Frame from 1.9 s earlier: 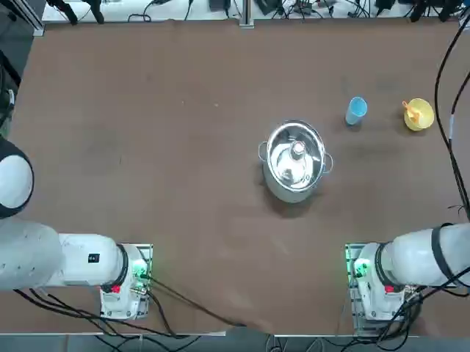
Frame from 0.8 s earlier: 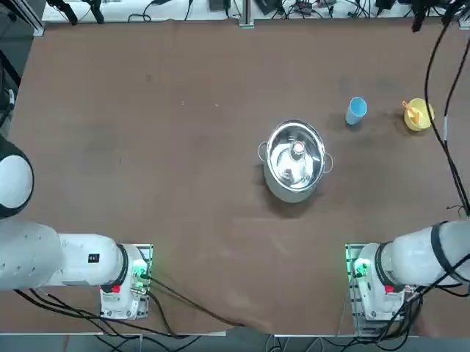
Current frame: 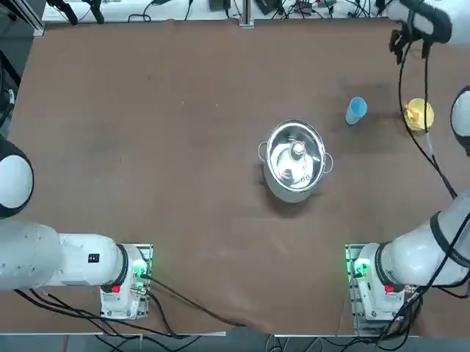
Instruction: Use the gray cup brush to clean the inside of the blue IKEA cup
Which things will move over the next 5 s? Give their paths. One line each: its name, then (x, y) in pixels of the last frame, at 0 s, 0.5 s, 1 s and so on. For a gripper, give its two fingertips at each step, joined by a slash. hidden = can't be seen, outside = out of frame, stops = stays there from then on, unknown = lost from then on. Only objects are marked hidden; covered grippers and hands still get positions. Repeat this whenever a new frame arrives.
orange-handled cup brush: (411, 112) (411, 112) (411, 112) (411, 112) (411, 112) (411, 112) (411, 112) (411, 112) (412, 112) (415, 104) (419, 93)
right gripper: (399, 64)/(424, 58) (394, 85)/(416, 80) (394, 98)/(414, 92) (394, 103)/(412, 98) (395, 107)/(410, 102) (396, 109)/(409, 105) (398, 110)/(410, 106) (401, 110)/(411, 106) (404, 110)/(410, 107) (408, 99)/(413, 97) (413, 86)/(418, 84)

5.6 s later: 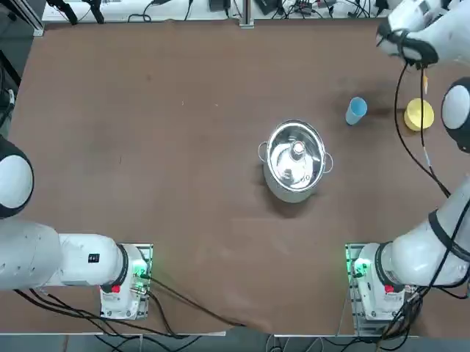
orange-handled cup brush: (424, 79) (405, 68) (379, 70) (368, 82) (361, 93) (359, 102) (361, 103) (362, 104) (361, 103) (359, 103) (356, 104)
right gripper: (419, 70)/(424, 68) (404, 56)/(410, 55) (381, 57)/(386, 57) (370, 70)/(376, 70) (362, 82)/(368, 82) (362, 91)/(368, 91) (363, 91)/(369, 92) (365, 92)/(370, 92) (363, 91)/(369, 91) (361, 90)/(366, 91) (358, 91)/(364, 92)

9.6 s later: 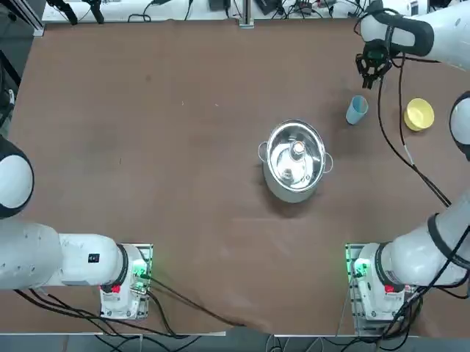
orange-handled cup brush: (362, 102) (358, 103) (357, 105) (358, 107) (359, 106) (361, 102) (368, 95) (381, 84) (397, 76) (423, 80) (429, 90)
right gripper: (364, 88)/(369, 89) (358, 88)/(364, 90) (357, 91)/(362, 92) (359, 94)/(364, 95) (361, 93)/(366, 94) (363, 88)/(368, 89) (370, 80)/(375, 80) (382, 68)/(388, 68) (396, 61)/(402, 60) (418, 66)/(425, 64) (425, 79)/(431, 77)

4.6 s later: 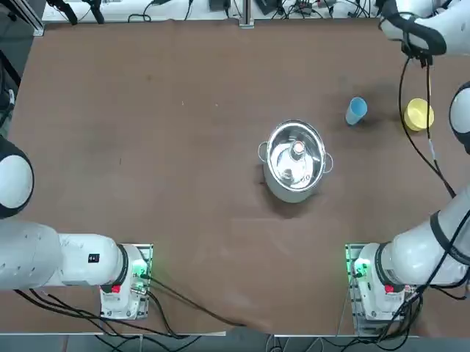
orange-handled cup brush: (429, 81) (430, 93) (424, 107) (420, 110) (417, 112) (414, 113) stops
right gripper: (424, 67)/(430, 65) (425, 83)/(431, 81) (419, 98)/(424, 96) (416, 101)/(422, 99) (413, 104)/(420, 102) (408, 104)/(423, 99) (399, 100)/(420, 94) (396, 89)/(419, 84) (400, 59)/(427, 55) (401, 30)/(428, 29) (402, 17)/(430, 17)

